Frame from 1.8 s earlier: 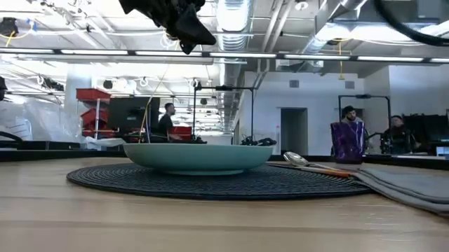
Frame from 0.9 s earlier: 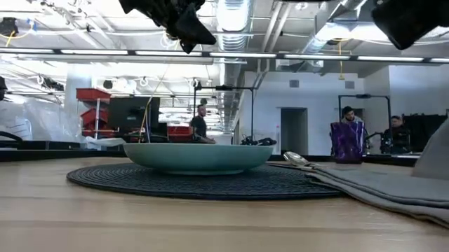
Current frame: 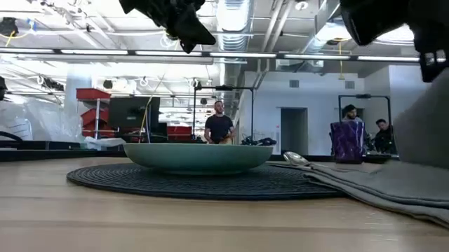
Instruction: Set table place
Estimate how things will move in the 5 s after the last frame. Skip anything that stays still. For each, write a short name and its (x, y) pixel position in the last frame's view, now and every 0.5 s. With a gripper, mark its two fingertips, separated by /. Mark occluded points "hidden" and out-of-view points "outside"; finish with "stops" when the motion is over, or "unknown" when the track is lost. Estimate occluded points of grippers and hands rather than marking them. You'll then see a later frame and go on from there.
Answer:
gray cloth napkin: (410, 162) (409, 153) (407, 140) (400, 170) (396, 188) stops
right gripper: (448, 98)/(443, 94) (445, 71)/(436, 69) (435, 46)/(424, 43) (443, 74)/(435, 64) (448, 91)/(442, 76) outside outside outside outside outside outside

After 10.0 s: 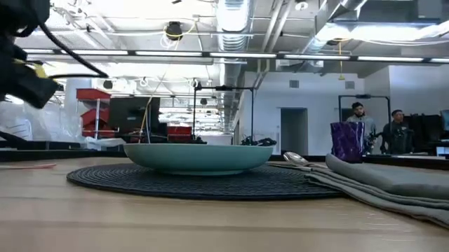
orange-handled fork: (24, 167) (24, 167) (24, 167) (30, 162) (63, 133) (125, 76) (214, 48) (302, 39) (379, 63) (409, 99) (420, 104)
left gripper: outside outside outside outside outside (120, 84)/(109, 87) (205, 68)/(197, 69) (296, 57)/(286, 58) (388, 62)/(376, 66) (439, 67)/(427, 68) outside

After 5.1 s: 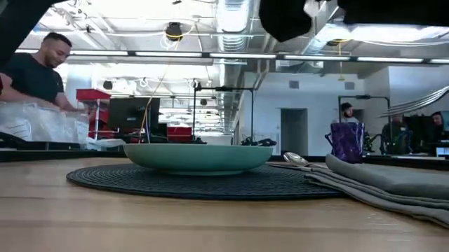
gray cloth napkin: (396, 188) (396, 188) (396, 188) (396, 188) (396, 188) (396, 188) (396, 188) (392, 193) (366, 209) (302, 209) (238, 209)
orange-handled fork: (422, 103) (393, 178) (393, 178) (393, 178) (393, 178) (393, 178) (392, 178) (386, 181) (355, 190) (270, 197) (184, 204)
left gripper: outside outside outside outside outside outside outside (419, 224)/(417, 214) (288, 220)/(303, 213) (212, 207)/(231, 201) (137, 193)/(159, 188)

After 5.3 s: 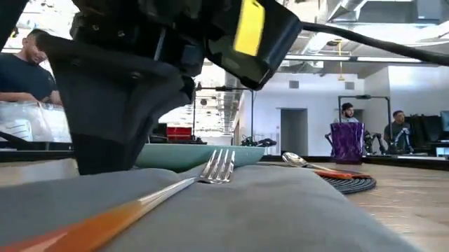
gray cloth napkin: (200, 209) (200, 209) (200, 209) (203, 209) (46, 200) (46, 186) (47, 180) (49, 178) (51, 174) (61, 169) (78, 166)
orange-handled fork: (133, 209) (133, 209) (133, 209) (132, 210) (15, 162) (26, 162) (36, 161) (49, 158) (64, 155) (82, 156) (90, 160)
pale green plate: (191, 158) (191, 158) (191, 158) (191, 158) (177, 158) (177, 158) (177, 158) (179, 158) (184, 157) (196, 156) (207, 156)
round dark woven placemat: (217, 180) (217, 180) (217, 180) (217, 180) (207, 180) (207, 180) (207, 180) (207, 179) (209, 177) (218, 174) (230, 172)
orange-handled knife: (316, 172) (316, 172) (316, 172) (316, 172) (306, 173) (306, 173) (306, 173) (305, 173) (301, 173) (290, 173) (285, 172)
left gripper: (91, 185)/(116, 181) (138, 150)/(140, 157) (166, 136)/(149, 144) (95, 221)/(81, 206) outside outside outside outside outside outside (107, 139)/(14, 113)

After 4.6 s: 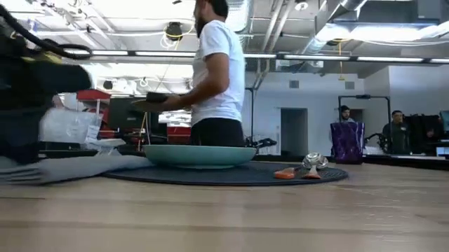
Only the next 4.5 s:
gray cloth napkin: (67, 168) (81, 166) (81, 166) (81, 166) (81, 166) (72, 179) (81, 180) stops
orange-handled fork: (84, 157) (91, 161) (91, 161) (91, 161) (91, 161) (66, 168) (77, 172) (81, 172) stops
pale green plate: (200, 156) (209, 156) (209, 156) (209, 156) (209, 156) (234, 158) (242, 158) stops
round dark woven placemat: (222, 173) (232, 172) (232, 172) (232, 172) (232, 172) (271, 182) (282, 180) stops
orange-handled spoon: (314, 165) (316, 166) (316, 166) (316, 166) (316, 166) (375, 173) stops
orange-handled knife: (287, 173) (285, 172) (285, 172) (285, 172) (285, 172) (339, 178) (356, 177) stops
left gripper: (29, 165)/(14, 161) (126, 133)/(14, 102) (229, 92)/(126, 105) (204, 143)/(104, 124) (199, 177)/(103, 141) (309, 194)/(169, 171) (348, 171)/(214, 158) (253, 70)/(172, 46) (154, 85)/(67, 46) (109, 119)/(42, 119)

